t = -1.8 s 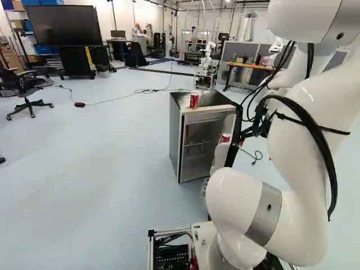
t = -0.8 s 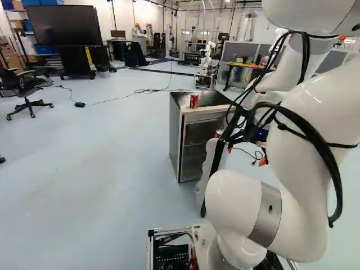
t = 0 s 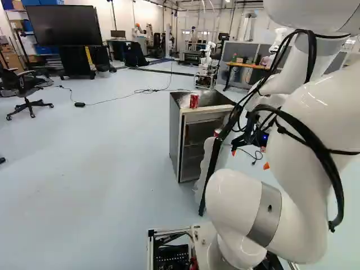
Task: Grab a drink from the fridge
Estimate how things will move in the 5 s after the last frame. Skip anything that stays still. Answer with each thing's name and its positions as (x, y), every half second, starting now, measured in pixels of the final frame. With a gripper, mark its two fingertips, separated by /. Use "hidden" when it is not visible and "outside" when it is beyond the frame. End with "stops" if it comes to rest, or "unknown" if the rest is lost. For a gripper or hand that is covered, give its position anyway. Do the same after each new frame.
black mini fridge door: (219, 157) (219, 157) (219, 157) (218, 157) (214, 155) (211, 153) (210, 152) (209, 150) (207, 148) stops
robot's right gripper: (234, 156)/(262, 168) (238, 160)/(268, 169) (233, 161)/(261, 163) (223, 151)/(246, 148) (218, 148)/(241, 144) (213, 144)/(234, 139) (207, 140)/(227, 134) (202, 136)/(221, 130) (198, 133)/(216, 127) stops

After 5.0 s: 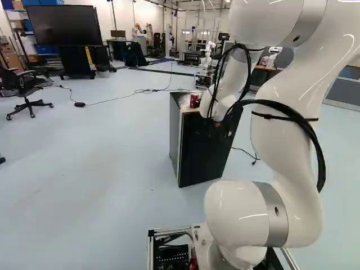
robot's right gripper: (197, 132)/(215, 125) (196, 129)/(214, 123) (196, 128)/(213, 121) (196, 130)/(214, 124) (194, 129)/(213, 122) (189, 118)/(209, 113) (188, 105)/(209, 101) (187, 97)/(208, 95) (184, 99)/(203, 97) (186, 99)/(201, 98) (190, 94)/(197, 93)

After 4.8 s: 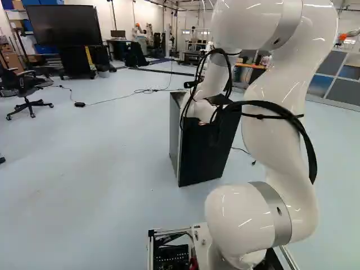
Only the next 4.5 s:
robot's right gripper: (190, 96)/(197, 95) (190, 91)/(198, 90) (191, 85)/(198, 85) (191, 84)/(199, 83) (191, 86)/(199, 85) (191, 91)/(199, 91) (192, 101)/(200, 101) (192, 112)/(201, 111) (193, 118)/(202, 118) (193, 120)/(202, 120)

